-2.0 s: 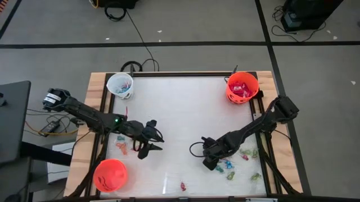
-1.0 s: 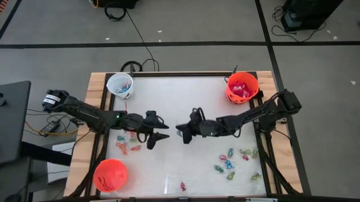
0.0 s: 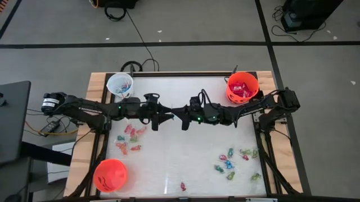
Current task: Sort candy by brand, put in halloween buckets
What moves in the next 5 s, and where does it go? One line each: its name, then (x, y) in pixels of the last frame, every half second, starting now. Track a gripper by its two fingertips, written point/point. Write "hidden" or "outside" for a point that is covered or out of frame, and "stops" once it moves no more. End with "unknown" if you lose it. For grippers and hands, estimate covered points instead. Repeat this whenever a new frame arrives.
light blue lollipop: (172, 116) (171, 113) hidden hidden hidden hidden hidden (124, 91) hidden hidden hidden
robot's left gripper: (174, 110)/(174, 115) (174, 111)/(174, 114) (173, 106)/(174, 108) (141, 84)/(143, 85) (124, 84)/(127, 84) (122, 90)/(126, 90) (121, 89)/(128, 89) (122, 73)/(128, 75) (136, 84)/(140, 88) (149, 100)/(152, 106) (157, 116)/(159, 122)
robot's right gripper: (170, 110)/(170, 110) (169, 107)/(169, 107) (170, 103)/(170, 103) (172, 108)/(174, 106) (177, 108)/(179, 106) (182, 104)/(184, 103) (183, 107)/(185, 105) (194, 116)/(196, 114) (204, 140)/(207, 137) (218, 156)/(221, 153) (232, 163)/(236, 160)

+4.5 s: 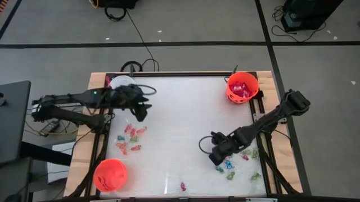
dark pink lollipop: (245, 157) hidden hidden hidden hidden hidden (209, 156) (209, 156) hidden hidden hidden
green wrapped candy: (246, 151) hidden hidden hidden hidden hidden hidden hidden hidden (203, 150) hidden
teal wrapped candy: (231, 153) hidden hidden hidden hidden (217, 150) (217, 150) (217, 150) hidden (217, 150) (217, 151)
robot's left gripper: (149, 100)/(152, 106) (157, 116)/(159, 122) (165, 123)/(167, 129) (165, 123)/(167, 129) (169, 119)/(170, 125) (170, 120)/(171, 125) (168, 120)/(169, 126) (166, 121)/(167, 127) stops
robot's right gripper: (218, 156)/(221, 153) (232, 163)/(236, 160) (240, 155)/(243, 152) (239, 155)/(239, 154) (215, 148)/(215, 148) (200, 143)/(200, 143) (202, 152)/(203, 152) (199, 152)/(202, 149) (206, 156)/(209, 152) (205, 155)/(207, 151) (202, 155)/(202, 155)

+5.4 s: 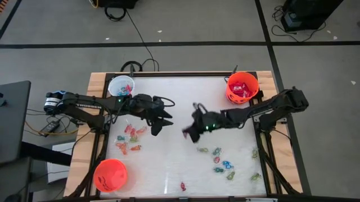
dark pink lollipop: (185, 134) (181, 117) (178, 99) hidden hidden hidden hidden (124, 90) hidden (124, 89) (124, 89)
robot's left gripper: (172, 117)/(173, 123) (174, 103)/(176, 111) (176, 93)/(178, 101) (179, 95)/(180, 100) (179, 96)/(180, 98) (152, 80)/(154, 81) (123, 81)/(126, 82) (120, 85)/(127, 87) (133, 82)/(139, 87) (147, 103)/(151, 110) (151, 115)/(154, 123)
robot's right gripper: (183, 133)/(183, 133) (178, 103)/(178, 103) (177, 96)/(177, 96) (177, 93)/(177, 93) (177, 93)/(177, 93) (182, 88)/(184, 87) (184, 92)/(187, 90) (186, 98)/(188, 96) (192, 123)/(194, 120) (212, 152)/(216, 151) (220, 154)/(225, 154)

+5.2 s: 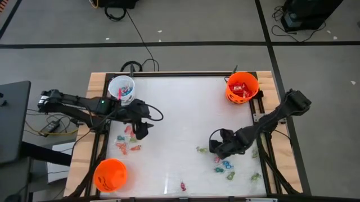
pink lollipop: (217, 160) (211, 161) hidden (211, 161) (211, 161) (200, 145) (182, 119) (174, 107) (174, 104) (170, 98) (163, 88)
robot's left gripper: (151, 117)/(153, 125) (149, 122)/(151, 131) (149, 119)/(152, 127) (149, 118)/(152, 127) (150, 116)/(152, 125) (155, 114)/(158, 124) (167, 107)/(169, 119) (174, 102)/(176, 113) (174, 99)/(176, 109) (175, 98)/(176, 103) (156, 81)/(159, 84)
robot's right gripper: (219, 151)/(224, 152) (212, 154)/(216, 154) (212, 158)/(215, 155) (217, 163)/(218, 159) (218, 164)/(217, 161) (202, 152)/(203, 151) (182, 123)/(182, 123) (175, 111)/(175, 111) (174, 108)/(174, 108) (174, 108)/(174, 108) (180, 113)/(182, 110)

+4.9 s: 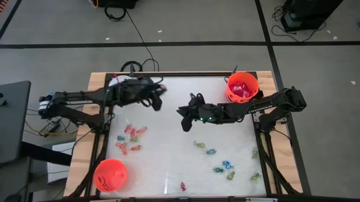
pink lollipop: (163, 88) hidden hidden (124, 90) (124, 89) stops
red lollipop: (183, 186) (183, 186) (183, 186) (183, 186) hidden hidden hidden hidden hidden (162, 119) (161, 117)
robot's left gripper: (164, 86)/(167, 90) (133, 69)/(137, 71) (125, 81)/(129, 81) (123, 85)/(129, 86) (129, 77)/(135, 80) (145, 108)/(145, 115) (143, 123)/(143, 130) (143, 122)/(144, 129) (149, 120)/(149, 127) (157, 111)/(158, 118) (158, 105)/(159, 109)
robot's right gripper: (176, 110)/(178, 108) (185, 117)/(187, 114) (185, 111)/(188, 108) (184, 108)/(187, 105) (181, 132)/(183, 129) (180, 172)/(181, 166) (178, 188)/(181, 182) (182, 182)/(182, 182) (173, 153)/(173, 153) (165, 120)/(165, 120) (159, 113)/(159, 113)

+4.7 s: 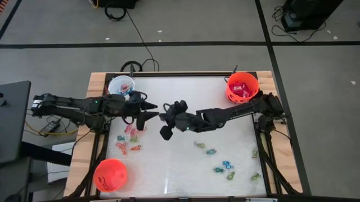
red lollipop: (162, 119) (161, 115) (148, 99) (139, 94) (131, 93) (123, 91) hidden hidden hidden hidden hidden
robot's left gripper: (158, 107)/(159, 113) (159, 106)/(159, 107) (150, 95)/(150, 95) (127, 79)/(128, 80) (123, 81)/(124, 81) (122, 82)/(128, 84) (134, 89)/(138, 93) (146, 99)/(148, 104) (146, 104)/(148, 110) (147, 104)/(149, 109) (154, 103)/(155, 109)
robot's right gripper: (160, 115)/(160, 115) (159, 112)/(159, 112) (158, 112)/(161, 107) (165, 109)/(169, 103) (171, 102)/(175, 97) (180, 107)/(183, 102) (198, 133)/(201, 127) (220, 165)/(221, 159) (228, 174)/(226, 166) (228, 170)/(227, 166) (209, 151)/(209, 148)

